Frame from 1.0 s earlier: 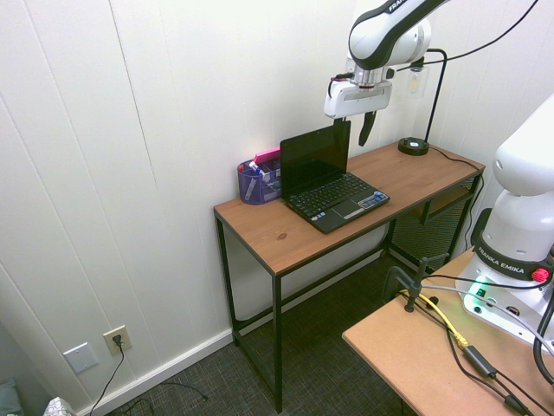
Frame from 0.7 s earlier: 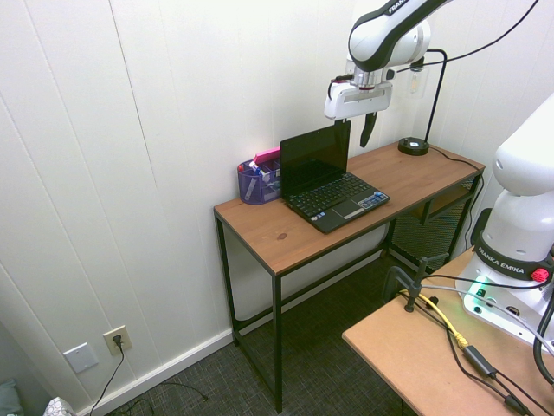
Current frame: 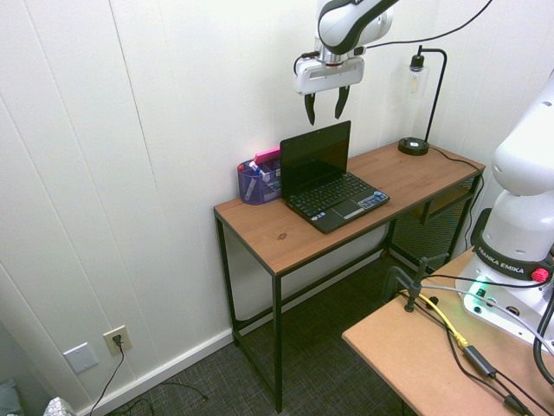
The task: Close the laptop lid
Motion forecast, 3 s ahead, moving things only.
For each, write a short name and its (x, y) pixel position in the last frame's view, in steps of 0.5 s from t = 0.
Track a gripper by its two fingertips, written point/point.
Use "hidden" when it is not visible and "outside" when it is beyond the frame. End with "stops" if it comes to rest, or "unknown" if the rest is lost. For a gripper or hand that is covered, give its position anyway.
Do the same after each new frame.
black laptop: (329, 179) (329, 179) (329, 179) (329, 179) (329, 179) (332, 187) (335, 196)
robot gripper: (313, 125)/(337, 119) (303, 127)/(327, 122) (299, 139)/(321, 133) (303, 143)/(316, 140) (309, 146)/(313, 145) (323, 163)/(327, 162) (336, 180)/(340, 179)

